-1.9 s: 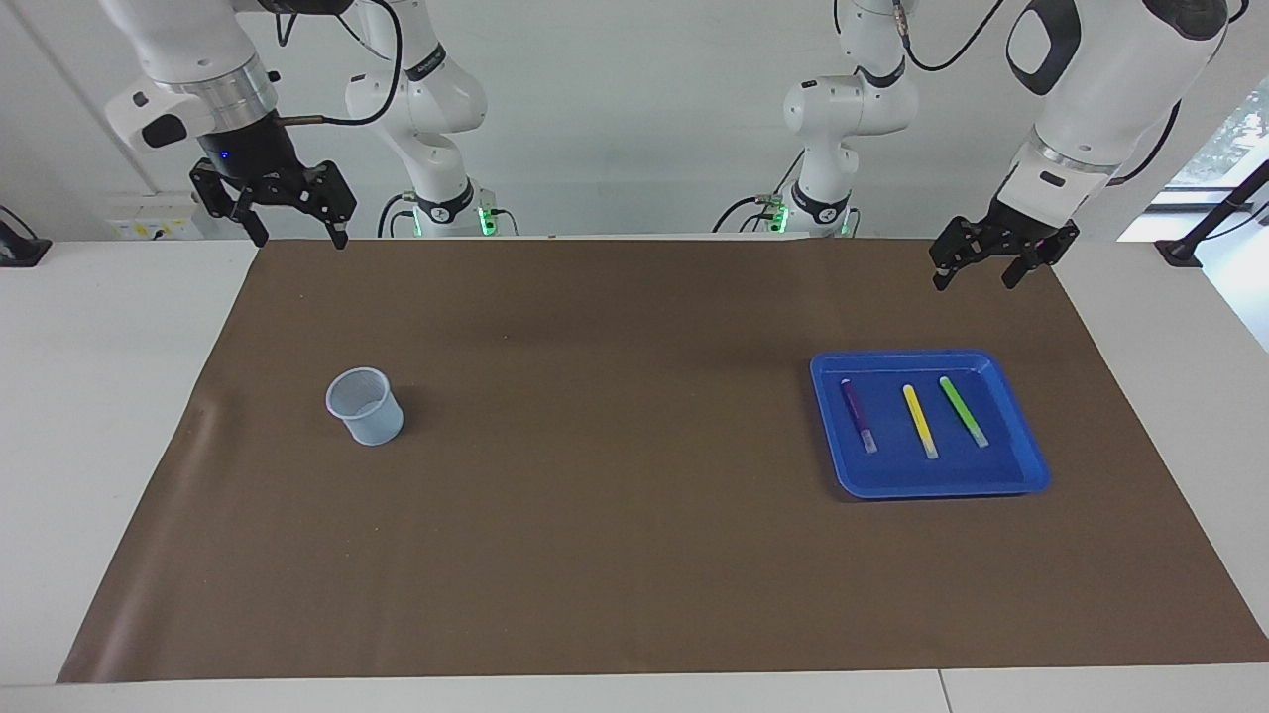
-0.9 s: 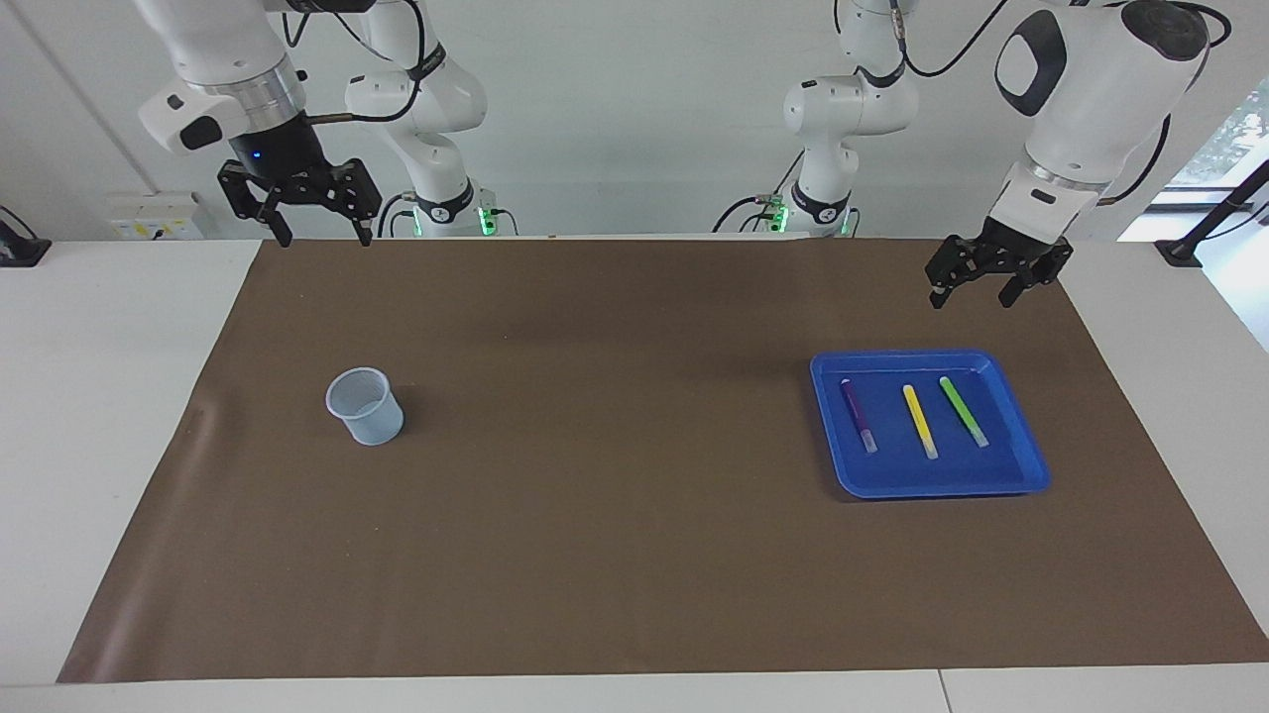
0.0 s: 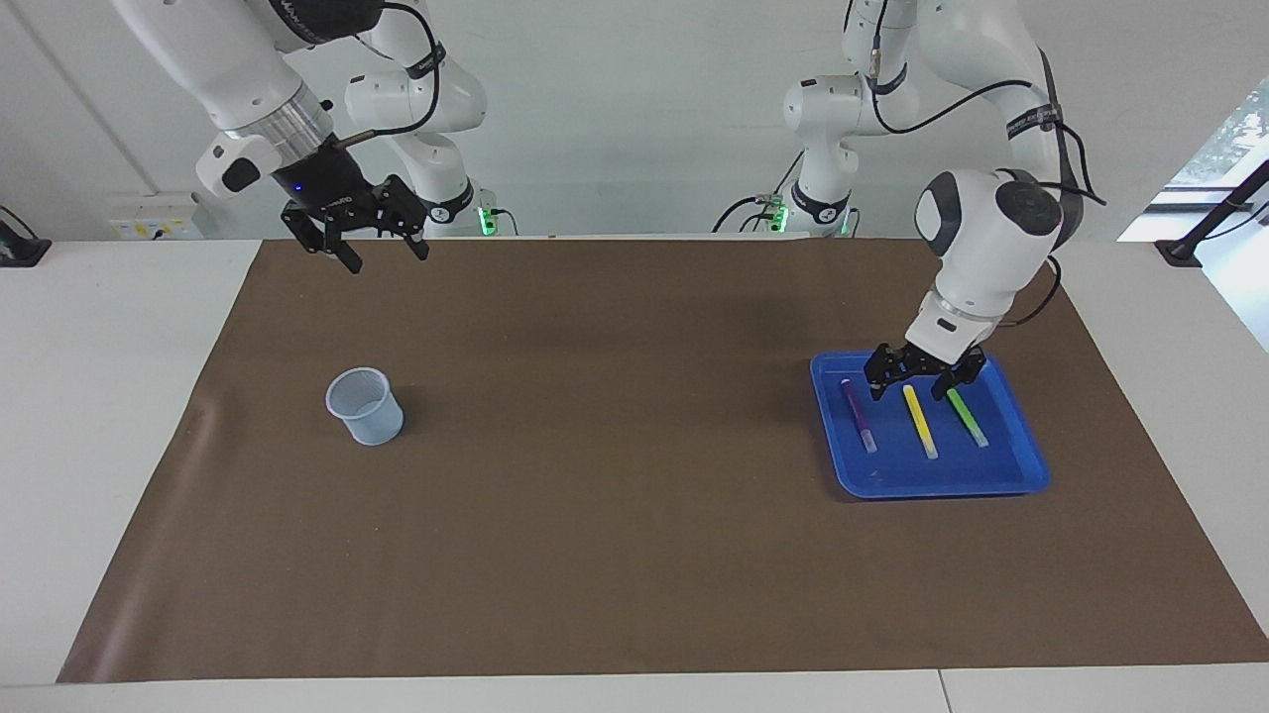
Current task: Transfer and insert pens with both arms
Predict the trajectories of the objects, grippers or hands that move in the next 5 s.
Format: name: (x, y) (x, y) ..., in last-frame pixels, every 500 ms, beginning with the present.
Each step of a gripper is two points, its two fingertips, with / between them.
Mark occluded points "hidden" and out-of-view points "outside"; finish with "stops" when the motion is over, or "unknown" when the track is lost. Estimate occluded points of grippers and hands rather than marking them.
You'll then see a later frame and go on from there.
purple pen: (859, 416) (859, 416) (859, 416) (861, 416) (861, 398) (840, 379) (722, 364) (644, 346) (631, 341) stops
robot's left gripper: (873, 403)/(928, 403) (849, 414)/(899, 415) (848, 423)/(885, 423) (858, 427)/(867, 426) (883, 403)/(891, 400) (815, 391)/(820, 386) (711, 381)/(713, 374) (644, 356)/(646, 350) stops
robot's right gripper: (364, 270)/(425, 257) (417, 293)/(467, 276) (478, 308)/(514, 290) (527, 314)/(559, 298) (545, 311)/(575, 295) (566, 308)/(598, 291) (577, 325)/(599, 309) (594, 331)/(614, 319) (602, 329)/(620, 318) stops

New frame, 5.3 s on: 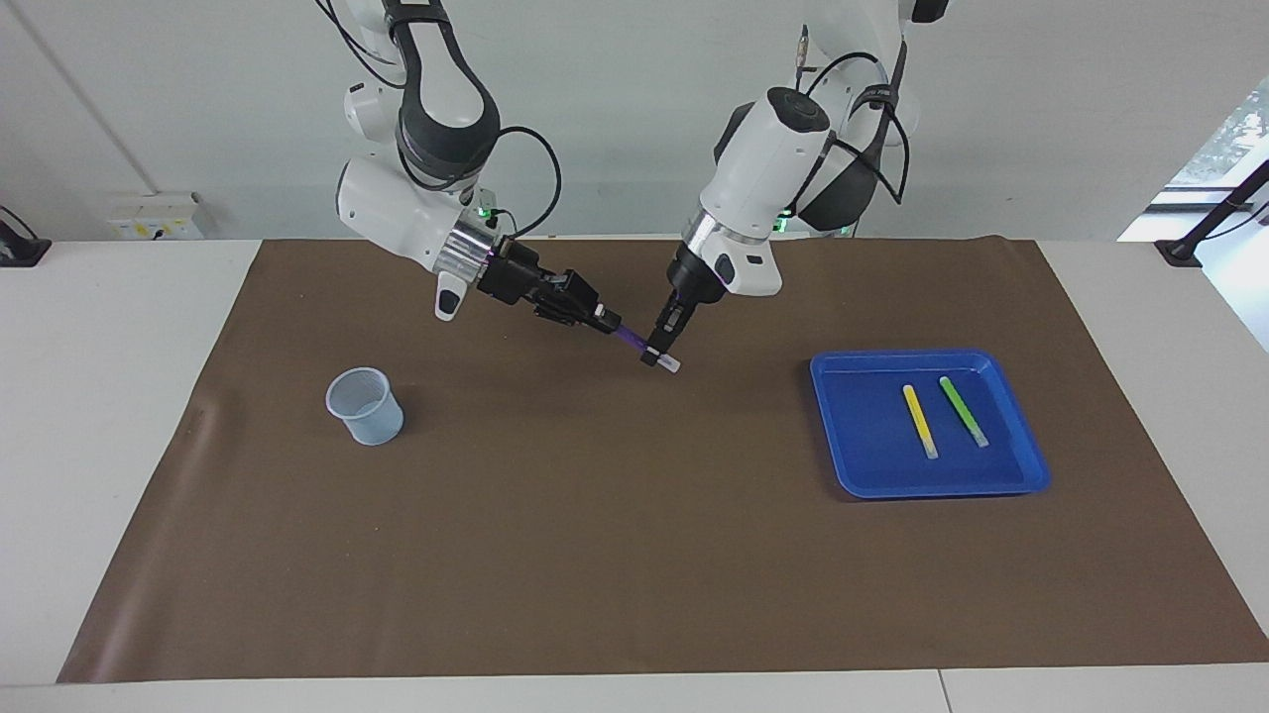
purple pen: (637, 343) (523, 343) (395, 356) (332, 380) (340, 388) (358, 401) stops
yellow pen: (920, 422) (920, 422) (920, 422) (920, 422) (920, 422) (920, 422) (923, 406) (904, 383) (811, 380) (688, 369) (624, 346)
robot's left gripper: (649, 364)/(655, 354) (722, 399)/(754, 372) (823, 413)/(869, 401) (899, 409)/(952, 410) (903, 424)/(956, 430) (913, 431)/(940, 434) (926, 416)/(935, 415) (902, 397)/(908, 393) (783, 395)/(786, 388) (672, 378)/(674, 371) (628, 357)/(631, 351)
robot's right gripper: (613, 328)/(618, 324) (507, 332)/(514, 327) (337, 354)/(350, 349) (313, 373)/(326, 368) (321, 371)/(334, 367) (313, 372)/(355, 359) (353, 354)/(408, 328) (440, 328)/(474, 308) (509, 328)/(535, 314) (561, 330)/(584, 317) (564, 329)/(585, 315)

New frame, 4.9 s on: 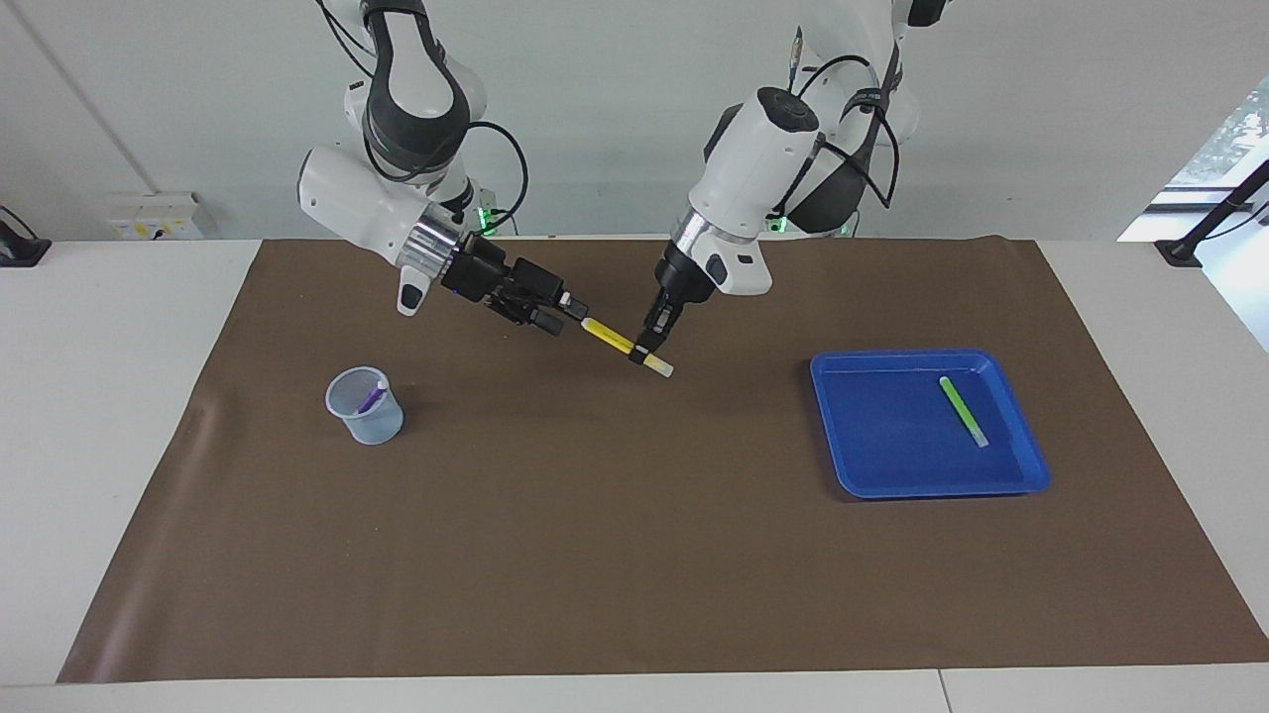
yellow pen: (627, 347) (616, 343) (611, 345) (613, 347) (605, 344) (506, 338) (387, 341) (343, 359) (347, 390) stops
robot's left gripper: (631, 359)/(634, 352) (621, 357)/(624, 351) (620, 358)/(622, 352) (621, 360)/(623, 354) (622, 367)/(635, 350) (705, 394)/(739, 368) (857, 414)/(899, 399) (942, 407)/(992, 401) (951, 414)/(999, 409) (951, 424)/(994, 418) (964, 423)/(973, 421)
robot's right gripper: (561, 330)/(584, 316) (575, 327)/(597, 313) (578, 328)/(598, 315) (589, 329)/(594, 326) (588, 328)/(594, 325) (499, 328)/(509, 324) (332, 320)/(347, 315) (309, 346)/(323, 341) (310, 355)/(340, 345) (351, 341)/(407, 313) (495, 310)/(535, 286)

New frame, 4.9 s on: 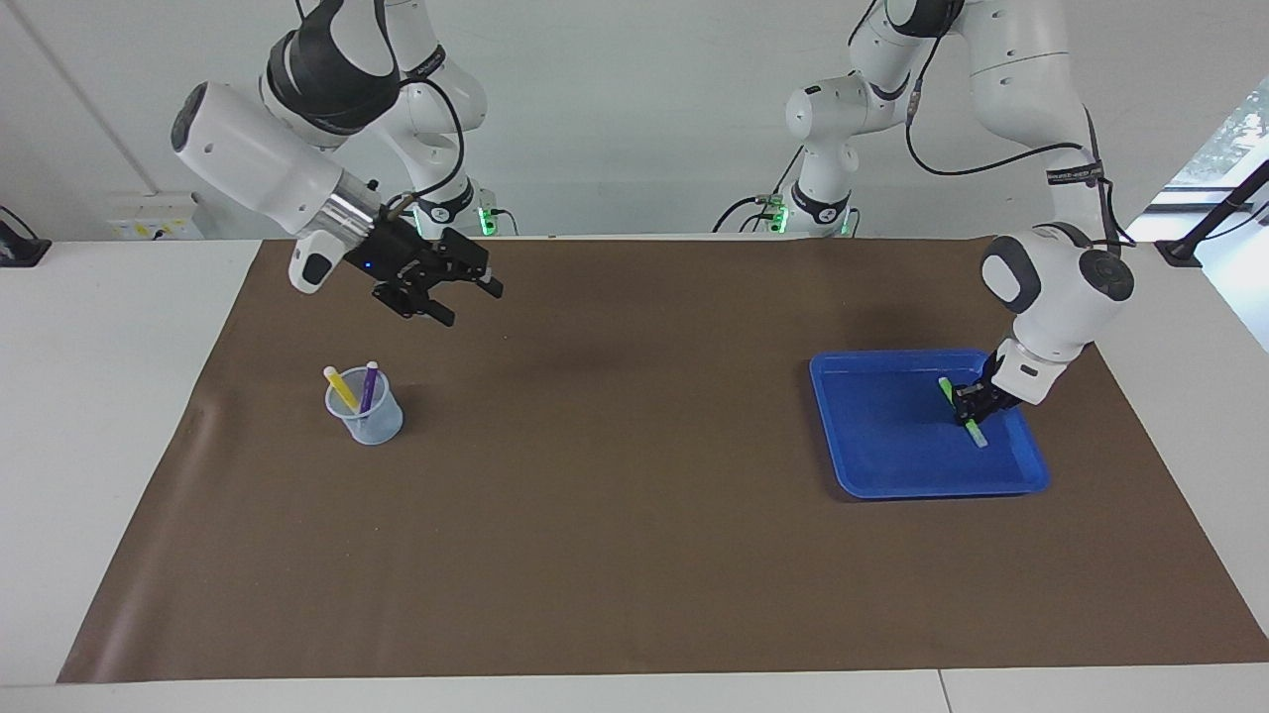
green pen: (964, 412) (959, 408) (835, 372) (726, 360) (655, 349) (639, 341) (638, 341) (638, 343) (523, 342) (402, 341) (352, 356)
robot's left gripper: (964, 422)/(973, 421) (957, 406)/(965, 403) (843, 385)/(849, 379) (723, 371)/(727, 364) (658, 362)/(660, 355) (644, 355)/(646, 348) (645, 356)/(648, 349) (645, 357)/(648, 349) (691, 377)/(724, 351) (791, 365)/(836, 351) (918, 329)/(972, 325)
robot's right gripper: (483, 314)/(525, 289) (539, 305)/(576, 287) (553, 309)/(583, 293) (590, 325)/(616, 308) (598, 326)/(625, 310) (604, 329)/(625, 316) (609, 330)/(619, 324) (612, 328)/(618, 325) (568, 335)/(576, 331) (386, 328)/(399, 321) (312, 345)/(327, 339)

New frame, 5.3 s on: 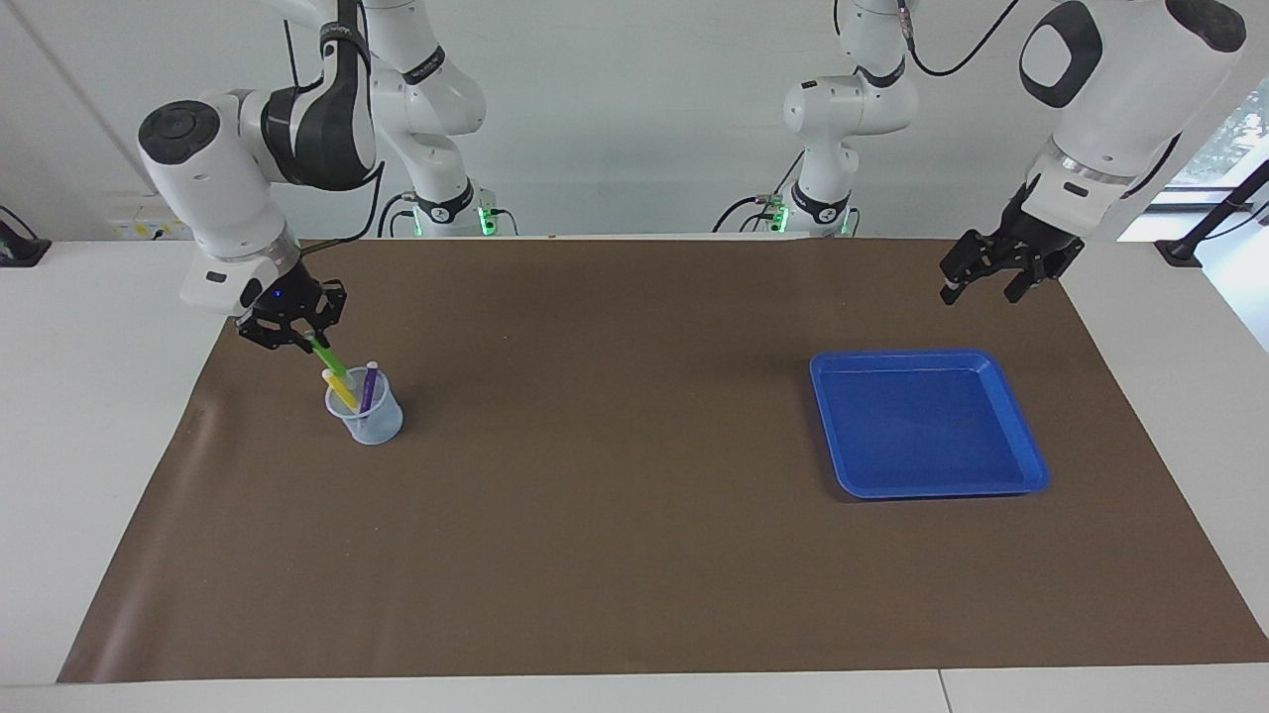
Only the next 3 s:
green pen: (335, 366) (348, 377) (361, 388) stops
robot's left gripper: (948, 301)/(1007, 299) (966, 265)/(1031, 265) (962, 246)/(1029, 250) stops
robot's right gripper: (309, 350)/(323, 344) (300, 354)/(334, 342) (248, 286)/(324, 272) (233, 240)/(312, 236) stops

